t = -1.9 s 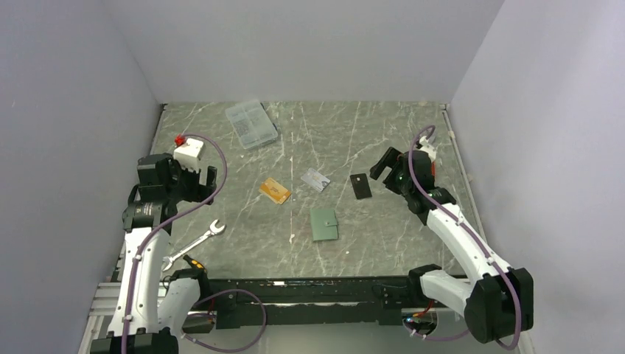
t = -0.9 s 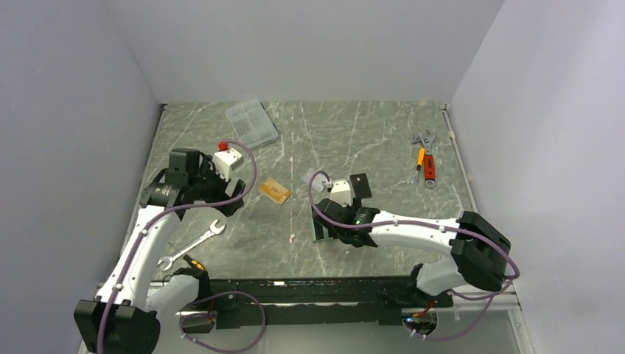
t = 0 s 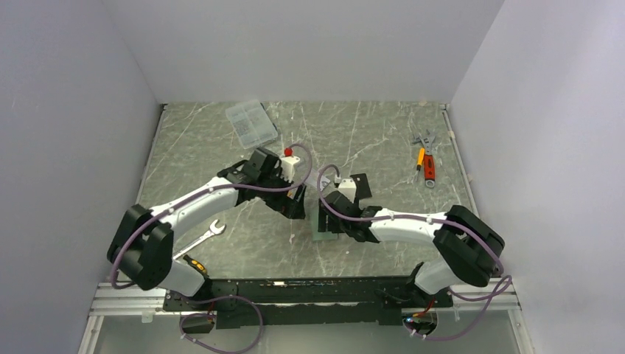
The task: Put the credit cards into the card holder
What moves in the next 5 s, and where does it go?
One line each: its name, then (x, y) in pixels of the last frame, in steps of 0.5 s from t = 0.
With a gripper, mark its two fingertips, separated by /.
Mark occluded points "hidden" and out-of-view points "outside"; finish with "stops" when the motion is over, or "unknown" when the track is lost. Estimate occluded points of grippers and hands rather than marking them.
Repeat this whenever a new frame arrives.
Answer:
green card holder: (324, 224) (324, 224) (324, 225) (321, 224) (322, 224) (326, 226) (329, 228) (330, 229) (329, 229) (327, 216) (318, 199)
robot's left gripper: (286, 204)/(304, 215) (297, 216)/(315, 225) (309, 218)/(324, 223) (311, 216)/(324, 221) (316, 218)/(322, 221) (322, 221)/(328, 223) (322, 222)/(327, 224) (322, 221)/(330, 222) (324, 221)/(324, 221) (322, 209)/(322, 209) (310, 183)/(310, 183)
robot's right gripper: (321, 222)/(342, 221) (330, 219)/(339, 221) (334, 223)/(338, 225) (332, 222)/(334, 224) (329, 218)/(335, 223) (332, 218)/(340, 224) (333, 221)/(340, 226) (331, 220)/(337, 224) (332, 221)/(338, 224) (340, 210)/(356, 215) (328, 199)/(349, 191)

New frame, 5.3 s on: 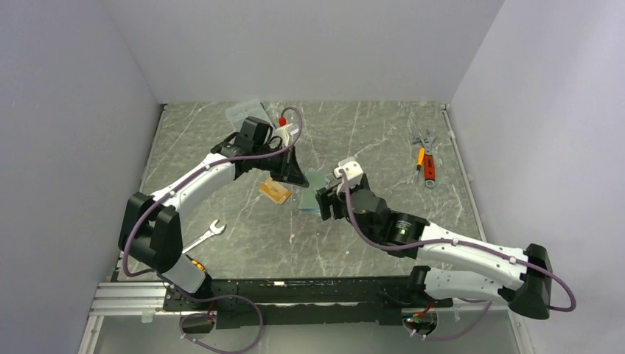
green card holder: (312, 193) (309, 193) (309, 193) (309, 192) (312, 196) (319, 212) (319, 225) (320, 229) stops
robot's left gripper: (308, 184)/(308, 184) (307, 186)/(307, 186) (309, 185)/(309, 185) (308, 184)/(308, 184) (307, 188)/(307, 188) (313, 203)/(313, 203) (315, 216)/(315, 216) (305, 218)/(320, 223) (273, 172)/(289, 191) (245, 168)/(257, 183) (248, 168)/(259, 185)
robot's right gripper: (317, 194)/(339, 183) (308, 199)/(325, 188) (315, 189)/(325, 183) (324, 186)/(324, 186) (343, 182)/(350, 181) (355, 181)/(375, 184) (345, 200)/(364, 201) (343, 207)/(362, 208) (330, 187)/(346, 187) (296, 183)/(307, 183) (288, 182)/(297, 182)

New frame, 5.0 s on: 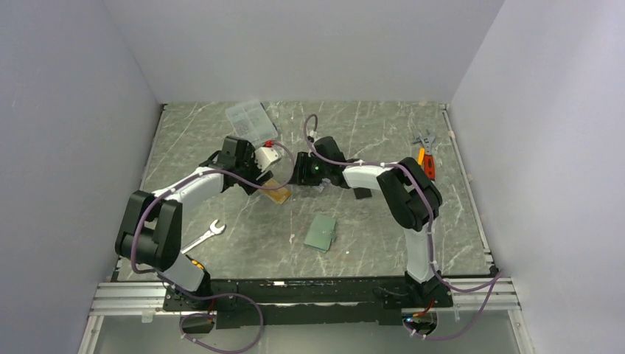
robot's left gripper: (248, 168)/(259, 185) (259, 170)/(267, 188) (259, 175)/(266, 194) (261, 173)/(268, 192) (264, 170)/(270, 189) (267, 170)/(272, 189) (261, 164)/(269, 184) (258, 165)/(269, 181) (261, 169)/(267, 182) stops
robot's right gripper: (288, 182)/(297, 183) (283, 178)/(290, 180) (282, 181)/(289, 183) (279, 183)/(286, 184) (280, 184)/(287, 185) (280, 184)/(287, 186) (285, 190)/(291, 192) (286, 189)/(292, 191) (293, 194)/(300, 196) (289, 195)/(295, 199) (288, 195)/(293, 199)

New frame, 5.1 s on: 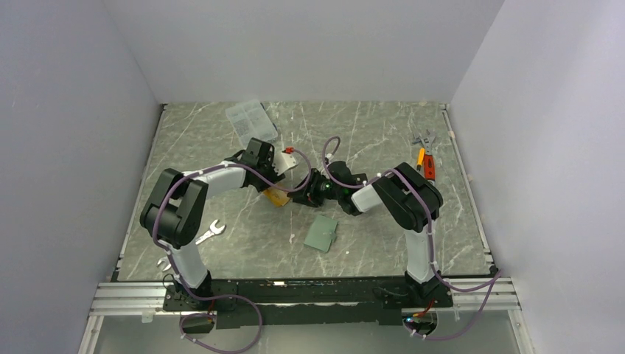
robot's left gripper: (261, 173)/(267, 184) (257, 176)/(263, 188) (259, 178)/(266, 189) (260, 184)/(266, 196) stops
robot's right gripper: (288, 195)/(293, 199) (290, 201)/(295, 206) (282, 206)/(288, 211) (289, 199)/(294, 205) (290, 181)/(296, 186) (288, 188)/(294, 192) (286, 188)/(292, 192) (284, 190)/(289, 193) (282, 197)/(286, 199) (280, 199)/(282, 201) (278, 201)/(278, 201)

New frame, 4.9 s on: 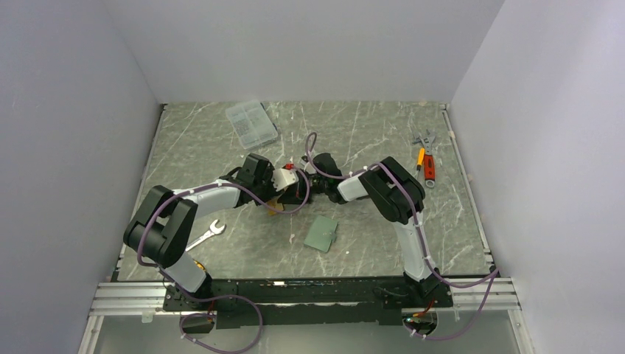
orange credit card: (276, 201) (277, 198) (306, 204) (326, 212) (338, 221) (343, 227) (332, 227) (324, 228) (332, 232) (340, 235) (345, 237)
robot's left gripper: (262, 184)/(268, 196) (256, 162)/(266, 179) (252, 168)/(263, 184) (251, 171)/(262, 187) (252, 171)/(262, 187) (252, 172)/(262, 187) (254, 173)/(264, 189) (252, 178)/(262, 193) (256, 184)/(265, 199) (288, 195)/(299, 219) (309, 212)/(322, 235)
robot's right gripper: (278, 201)/(278, 202) (279, 196)/(279, 196) (310, 202)/(310, 202) (351, 210)/(351, 210) (351, 218)/(352, 218) (350, 220)/(351, 220) (351, 215)/(351, 215) (318, 226)/(318, 226) (335, 232)/(335, 232) (345, 236)/(345, 236) (348, 236)/(348, 236)

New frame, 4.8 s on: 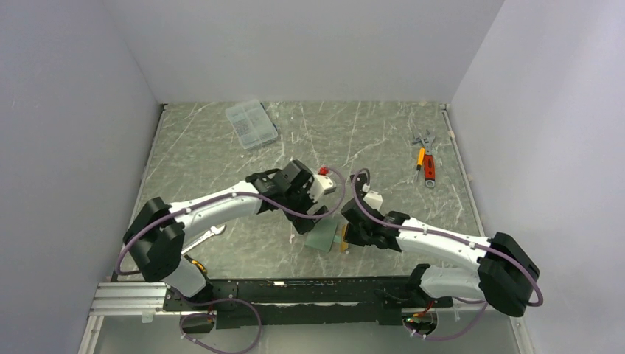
robot's left gripper: (298, 206)/(312, 228) (317, 213)/(329, 238) (317, 213)/(329, 238) (321, 216)/(327, 231) (317, 209)/(323, 228) (324, 220)/(331, 241) (326, 223)/(333, 242) (327, 222)/(331, 234) (317, 209)/(321, 219) (302, 200)/(306, 209) (305, 214)/(305, 214)

